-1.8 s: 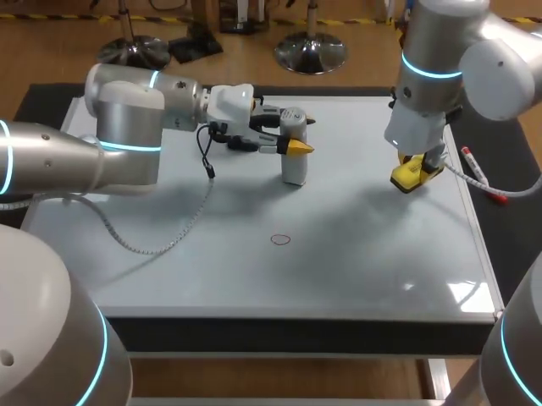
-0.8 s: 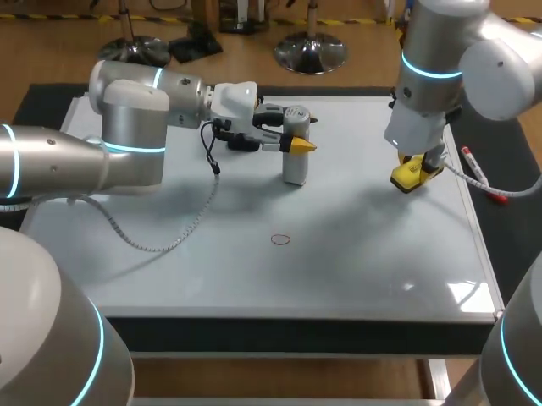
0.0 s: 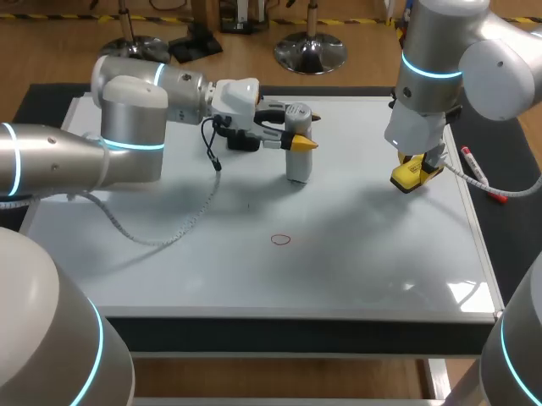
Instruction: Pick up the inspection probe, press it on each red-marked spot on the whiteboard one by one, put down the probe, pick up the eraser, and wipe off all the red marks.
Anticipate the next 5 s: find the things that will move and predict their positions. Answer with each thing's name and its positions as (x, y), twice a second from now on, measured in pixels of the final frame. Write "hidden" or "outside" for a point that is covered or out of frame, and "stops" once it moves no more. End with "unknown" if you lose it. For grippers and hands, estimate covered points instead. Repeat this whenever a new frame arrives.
grey cylindrical inspection probe: (298, 143) (300, 117) (301, 90) (302, 75) (302, 70) (303, 69) (304, 69) (304, 69) (304, 69) hidden hidden
yellow whiteboard eraser: (416, 172) (416, 172) (416, 172) (416, 172) (416, 172) (416, 172) (416, 172) (397, 171) (351, 173) (313, 175) (290, 174)
robot's left gripper: (313, 128) (314, 103) (315, 72) (316, 59) (316, 55) stops
robot's right gripper: (415, 172) (415, 172) (415, 172) (415, 172) (415, 172) (415, 172) (415, 172) (405, 169) (353, 173) (314, 175) (291, 175)

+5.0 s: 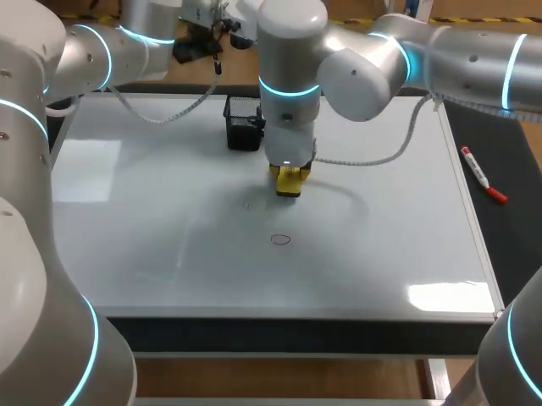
grey cylindrical inspection probe: hidden hidden hidden hidden (304, 69) (304, 69) (304, 69) (304, 69) (305, 71) (301, 82) (295, 105)
yellow whiteboard eraser: (290, 174) (288, 176) (290, 178) (310, 178) (335, 166) (369, 159) (408, 162) stops
robot's left gripper: (317, 55) (317, 55) (317, 55) (317, 55) (317, 55) (317, 55) (317, 55) (317, 55) (318, 55) (315, 68) (308, 91)
robot's right gripper: (291, 175) (284, 178) (290, 179) (312, 179) (329, 171) (374, 152) (408, 161) stops

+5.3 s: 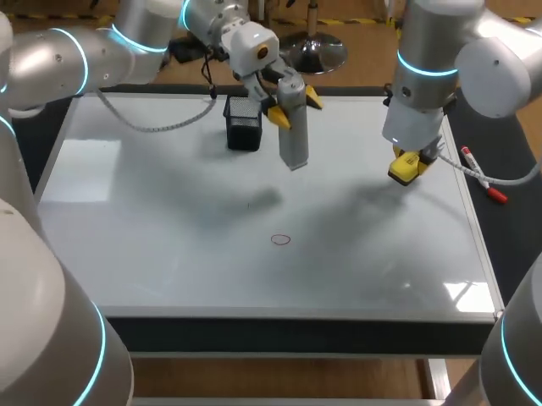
grey cylindrical inspection probe: (292, 122) (282, 157) (279, 181) (279, 199) (279, 206) (278, 206) (278, 206) (273, 199) (256, 178) (232, 152) (205, 142)
robot's left gripper: (304, 112) (293, 150) (293, 175) (290, 193) (292, 198) (291, 198) (291, 198) (291, 194) (269, 167) (243, 142) (210, 124)

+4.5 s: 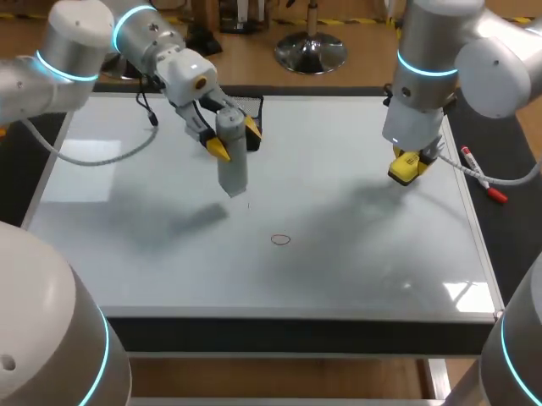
grey cylindrical inspection probe: (232, 152) (205, 142) (178, 131) (166, 128) stops
yellow whiteboard eraser: (412, 164) (412, 164) (412, 164) (412, 164) (409, 165) (398, 172) (374, 203) (335, 231) (297, 241) (270, 242) (264, 241)
robot's left gripper: (243, 142) (210, 124) (188, 118) (174, 117) stops
robot's right gripper: (411, 163) (411, 163) (411, 163) (411, 163) (411, 163) (402, 166) (375, 200) (338, 229) (297, 241) (267, 243) (259, 242)

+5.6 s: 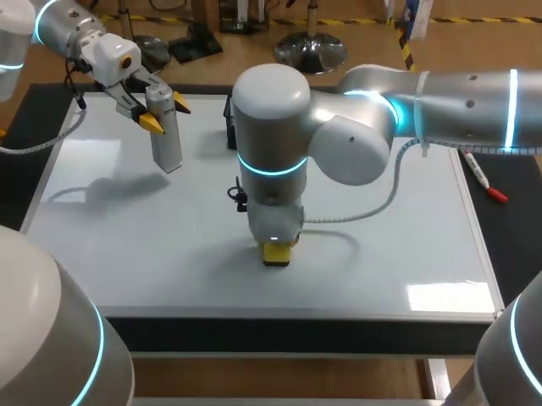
yellow whiteboard eraser: (277, 241) (299, 239) (304, 226) (318, 215) (328, 204) (328, 189) (320, 157) (314, 139) (308, 131) stops
robot's right gripper: (276, 243) (299, 241) (303, 229) (321, 208) (327, 209) (329, 189) (322, 156) (315, 134) (309, 132) (307, 136) (308, 137)

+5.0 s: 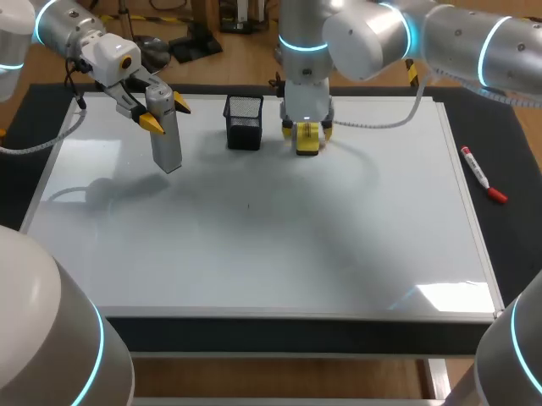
grey cylindrical inspection probe: (163, 128) (163, 128) (163, 128) (163, 128) (163, 128) (163, 128) (163, 128) (165, 117) (170, 99) (183, 77) (193, 63)
robot's left gripper: (174, 116) (174, 116) (174, 116) (174, 116) (174, 116) (174, 116) (174, 116) (174, 105) (184, 82) (196, 59) (215, 41)
robot's right gripper: (308, 137) (322, 125) (335, 99) (335, 66) (338, 54) stops

